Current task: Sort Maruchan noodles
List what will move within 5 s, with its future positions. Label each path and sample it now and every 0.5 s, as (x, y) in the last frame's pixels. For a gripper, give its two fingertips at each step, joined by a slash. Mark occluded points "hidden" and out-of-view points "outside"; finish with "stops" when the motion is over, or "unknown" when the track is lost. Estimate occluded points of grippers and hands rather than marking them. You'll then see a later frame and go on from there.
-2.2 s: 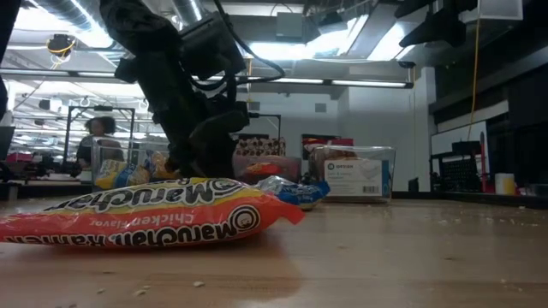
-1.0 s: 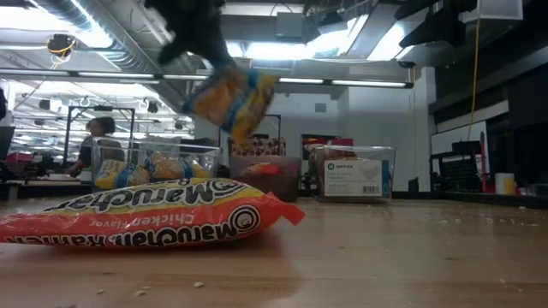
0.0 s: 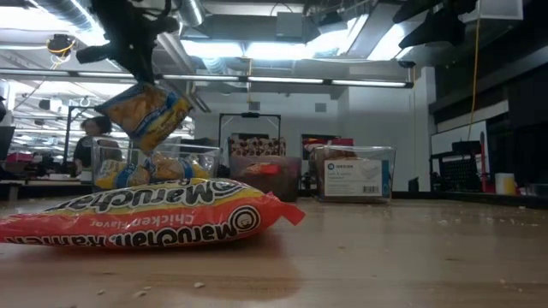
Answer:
blue and yellow noodle packet: (146, 115) (132, 127) (138, 130) (147, 119) (177, 92) (178, 107) (163, 133) (134, 152) (125, 154) stops
robot's left gripper: (152, 87)/(153, 87) (143, 99)/(143, 99) (152, 109)/(153, 109) (156, 83)/(156, 82) (180, 62)/(180, 62) (188, 66)/(188, 66) (175, 118)/(175, 117) (140, 131)/(141, 131) (125, 136)/(126, 135) (123, 137)/(127, 135) (116, 133)/(128, 127)
robot's right gripper: (393, 24)/(399, 46) (394, 24)/(399, 46) (395, 25)/(399, 47) (396, 27)/(400, 47) (397, 31)/(401, 50) (397, 32)/(401, 50) (396, 32)/(401, 50) (399, 36)/(404, 54) (399, 36)/(404, 54) (400, 37)/(405, 55) (398, 46)/(402, 63)

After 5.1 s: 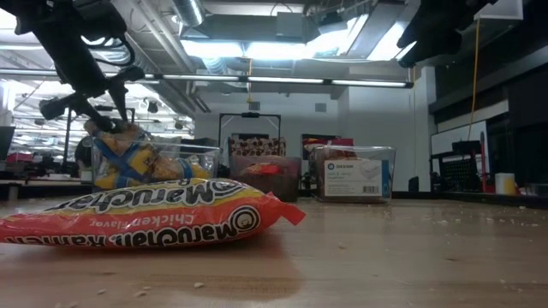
robot's left gripper: (115, 131)/(128, 125) (114, 125)/(127, 117) (152, 95)/(161, 83) (127, 137)/(135, 134) (140, 126)/(146, 122) (172, 8)/(173, 1) outside (151, 14)/(148, 2) (138, 69)/(111, 36) (122, 191)/(79, 173) (139, 226)/(103, 224)
robot's right gripper: (397, 48)/(401, 64) (397, 50)/(400, 67) (397, 50)/(400, 67) (397, 50)/(400, 67) (393, 46)/(396, 63) (343, 34)/(339, 57) (319, 112)/(320, 141) (360, 55)/(354, 101) (402, 35)/(388, 88) (398, 40)/(387, 91) (402, 53)/(391, 99)

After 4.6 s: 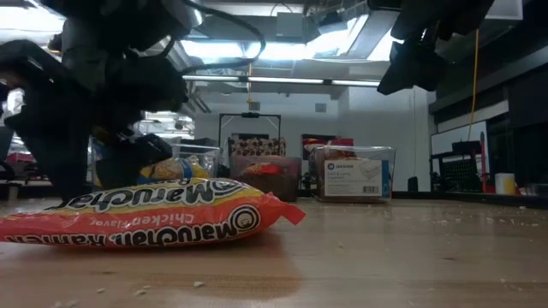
orange Maruchan chicken ramen packet: (150, 214) (154, 211) (164, 206) (201, 169) (237, 132) (269, 88) (267, 105) (274, 149) (267, 154) (266, 154) (266, 149)
robot's left gripper: (117, 211)/(74, 200) (143, 224)/(107, 226) (130, 236)/(114, 240) (156, 211)/(155, 211) (227, 124)/(227, 123) (257, 64)/(257, 63) (262, 78)/(262, 78) (275, 129)/(275, 128) (249, 153)/(251, 152) (253, 152)/(260, 146) (253, 134)/(260, 123)
robot's right gripper: (397, 41)/(386, 91) (402, 53)/(391, 99) (406, 56)/(394, 101) (403, 41)/(397, 81) (398, 17)/(397, 57) (394, 22)/(396, 59) (391, 23)/(394, 59) (392, 22)/(395, 59) (390, 24)/(393, 59) stops

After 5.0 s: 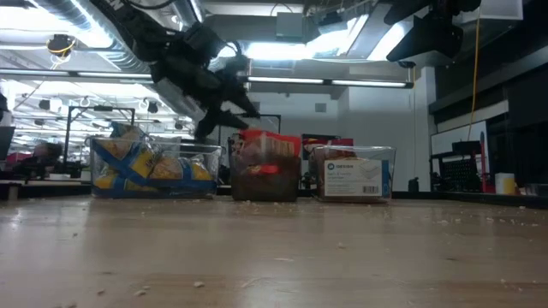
robot's left gripper: (253, 131)/(260, 120) (240, 75)/(243, 61) outside outside (135, 37)/(123, 20) (144, 76)/(136, 61) (148, 83)/(141, 70) stops
robot's right gripper: (387, 25)/(391, 59) (383, 15)/(385, 51) outside outside/(436, 21) (425, 73)/(416, 101) (426, 85)/(418, 111) stops

